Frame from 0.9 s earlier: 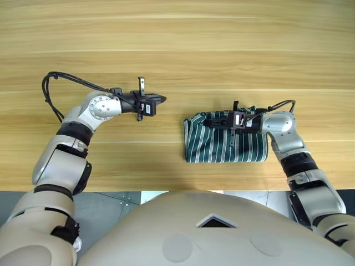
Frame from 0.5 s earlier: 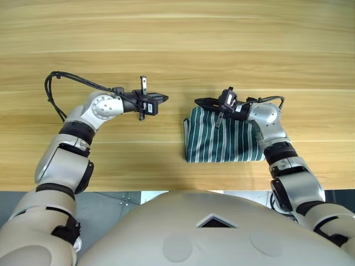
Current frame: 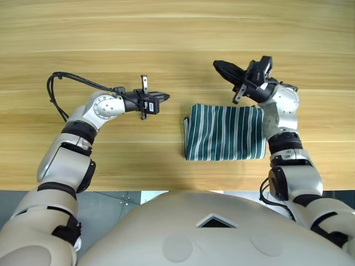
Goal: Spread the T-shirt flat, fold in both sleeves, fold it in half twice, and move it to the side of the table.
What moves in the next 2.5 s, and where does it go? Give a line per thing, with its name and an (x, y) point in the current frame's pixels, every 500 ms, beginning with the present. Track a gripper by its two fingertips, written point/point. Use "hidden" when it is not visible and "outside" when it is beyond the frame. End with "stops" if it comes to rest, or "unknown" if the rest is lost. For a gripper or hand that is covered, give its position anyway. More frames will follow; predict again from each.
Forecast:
green striped T-shirt: (225, 132) (224, 119) (273, 98) (314, 91) (320, 92) (318, 92)
left gripper: (170, 96)/(169, 98) (170, 96)/(169, 98) (166, 90)/(166, 92) (156, 76)/(156, 78) (131, 28)/(133, 29) (111, 41)/(114, 42)
right gripper: (214, 64)/(215, 62) (212, 94)/(212, 92) (269, 86)/(270, 85) (316, 76)/(318, 75) (264, 26)/(267, 25) (241, 16)/(244, 16)

